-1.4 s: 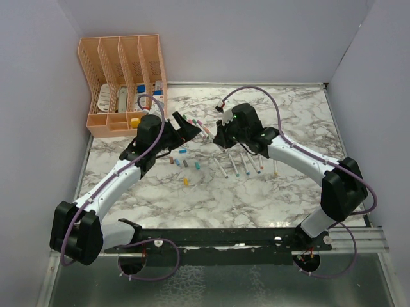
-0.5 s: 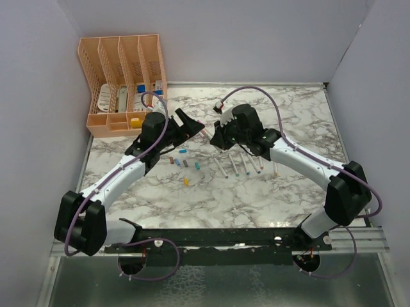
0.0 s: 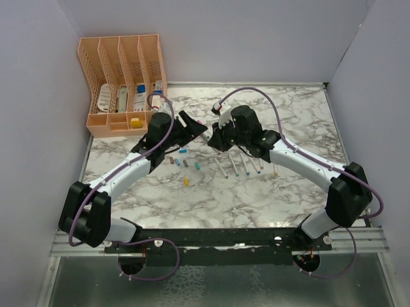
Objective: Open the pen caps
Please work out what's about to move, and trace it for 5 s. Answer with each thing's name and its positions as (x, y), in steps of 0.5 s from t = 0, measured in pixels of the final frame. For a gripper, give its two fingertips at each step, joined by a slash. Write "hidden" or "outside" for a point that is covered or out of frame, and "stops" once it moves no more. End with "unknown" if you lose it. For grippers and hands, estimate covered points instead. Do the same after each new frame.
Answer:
white pen with orange tip: (211, 142) (210, 142) (209, 142) (209, 142) (210, 142) (219, 147) (225, 135) (228, 131) (227, 134) stops
robot's left gripper: (197, 134)/(206, 127) (200, 131)/(205, 128) (203, 129)/(204, 128) (206, 130)/(206, 130) (206, 130)/(207, 129) (193, 112)/(194, 111) (183, 144)/(184, 144) (172, 169)/(173, 169) (170, 177)/(172, 176) (168, 171)/(177, 168) (162, 155)/(181, 148)
robot's right gripper: (209, 143)/(209, 142) (207, 144)/(207, 144) (205, 145)/(209, 142) (202, 147)/(211, 140) (205, 146)/(206, 145) (220, 164)/(222, 163) (221, 136)/(223, 135) (225, 126)/(227, 126) (224, 130)/(226, 130) (223, 134)/(228, 132) (217, 127)/(228, 122)

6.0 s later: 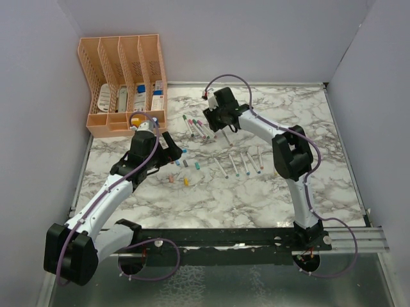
white pen with magenta tip: (208, 130) (208, 130) (208, 130) (208, 130) (212, 118) (211, 128) (209, 139) stops
magenta pen cap: (200, 122) (200, 122) (200, 122) (200, 122) (204, 108) hidden hidden hidden hidden hidden hidden
robot's left gripper: (162, 158)/(181, 150) (162, 158)/(181, 150) (162, 157)/(181, 149) (161, 156)/(180, 148) (168, 147)/(184, 138) (187, 123)/(200, 113) (197, 126)/(207, 118) (200, 125)/(204, 122) (201, 123)/(202, 122) (201, 123)/(202, 122) (204, 127)/(205, 126)
robot's right gripper: (211, 128)/(217, 123) (209, 133)/(215, 128) (208, 135)/(214, 131) (209, 132)/(210, 132) (213, 123)/(214, 122) (213, 135)/(213, 135) (207, 140)/(208, 140) (208, 139)/(208, 139) (208, 141)/(209, 140) (204, 142)/(211, 136) (200, 141)/(206, 136)

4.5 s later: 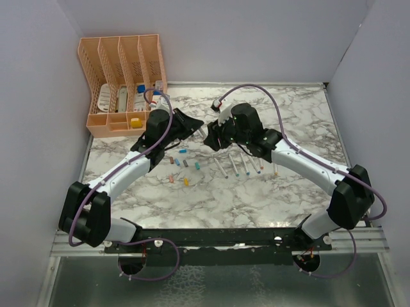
white pen with magenta tip: (208, 139) (208, 141) (212, 147) (222, 159) (229, 145) (236, 132) (240, 127) (240, 132) stops
robot's left gripper: (201, 123)/(202, 122) (204, 127)/(205, 126) (203, 129)/(204, 128) (194, 116)/(195, 115) (195, 143)/(196, 143) (199, 167)/(201, 166) (194, 177)/(195, 177) (189, 178)/(199, 176) (185, 157)/(204, 152) (171, 158)/(188, 151) (165, 157)/(182, 149)
robot's right gripper: (204, 142)/(211, 136) (200, 141)/(206, 136) (202, 140)/(203, 139) (221, 161)/(222, 161) (231, 128)/(232, 127) (240, 121)/(241, 121) (238, 123)/(239, 123) (237, 130)/(238, 129) (233, 130)/(241, 128) (223, 117)/(236, 113) (205, 126)/(216, 120)

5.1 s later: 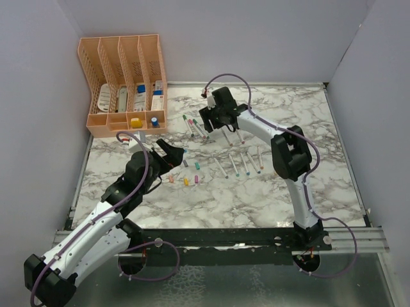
white pen with green tip: (202, 130) (202, 130) (202, 130) (203, 129) (205, 129) (207, 128) (212, 129) (212, 131) (207, 135) stops
green pen cap: (194, 121) (194, 121) (194, 121) (195, 120) (197, 119) (199, 118) (204, 118) (204, 119) hidden hidden hidden
robot's left gripper: (165, 157)/(182, 149) (165, 157)/(182, 149) (165, 157)/(182, 149) (163, 157)/(180, 148) (162, 157)/(179, 148) (163, 149)/(181, 140) (172, 127)/(189, 117) (189, 121)/(203, 113) (195, 122)/(205, 115) (199, 120)/(201, 118) (200, 121)/(201, 120)
robot's right gripper: (206, 128)/(216, 122) (206, 130)/(217, 124) (204, 131)/(214, 126) (203, 134)/(212, 128) (205, 132)/(209, 130) (208, 131)/(208, 130) (215, 127)/(216, 126) (216, 134)/(216, 134) (208, 139)/(209, 139) (207, 140)/(208, 139) (203, 142)/(212, 136)

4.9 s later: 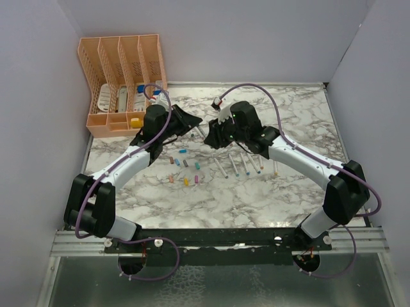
white pen with green tip: (206, 138) (206, 139) (210, 141) (211, 140) (221, 147) (236, 132) (246, 123) (248, 128) (248, 130) stops
green pen cap: hidden hidden hidden hidden (192, 114) (185, 128) (178, 157) hidden hidden (195, 155) (195, 155)
robot's left gripper: (200, 120)/(201, 119) (202, 122)/(204, 121) (205, 124)/(206, 123) (204, 124)/(206, 123) (209, 121)/(211, 120) (188, 121)/(189, 120) (177, 154)/(178, 154) (175, 168)/(177, 167) (183, 157)/(185, 157) (194, 152)/(196, 152) (191, 155)/(197, 154)
robot's right gripper: (205, 141)/(210, 138) (198, 137)/(210, 129) (199, 137)/(205, 132) (201, 137)/(202, 136) (212, 143)/(213, 142) (225, 131)/(226, 131) (244, 117)/(246, 116) (246, 125)/(248, 125) (244, 127)/(247, 127) (241, 127)/(249, 126) (231, 114)/(242, 110)

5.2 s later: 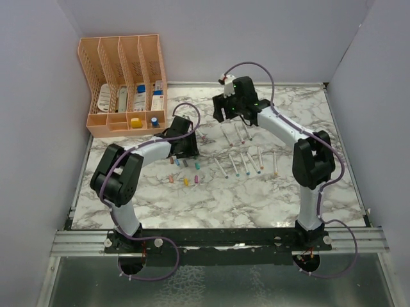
white pen with pink cap: (197, 129) (197, 129) (197, 129) (197, 129) (195, 130) (206, 136) (213, 124) (212, 128) (211, 131) (212, 132) (215, 136)
robot's left gripper: (189, 155)/(198, 153) (172, 144)/(191, 139) (161, 153)/(180, 147) (158, 155)/(178, 148) (157, 154)/(177, 147) (165, 148)/(184, 140) (190, 130)/(205, 122) (199, 121)/(211, 112) (204, 117)/(209, 113) (207, 114)/(209, 113) (210, 118)/(212, 117)
robot's right gripper: (214, 116)/(227, 110) (197, 128)/(210, 119) (197, 133)/(207, 126) (198, 138)/(206, 132) (200, 136)/(202, 135) (210, 141)/(211, 141) (217, 132)/(218, 131) (216, 135)/(217, 134) (215, 137)/(216, 136) (215, 137)/(216, 137) (208, 137)/(219, 129)

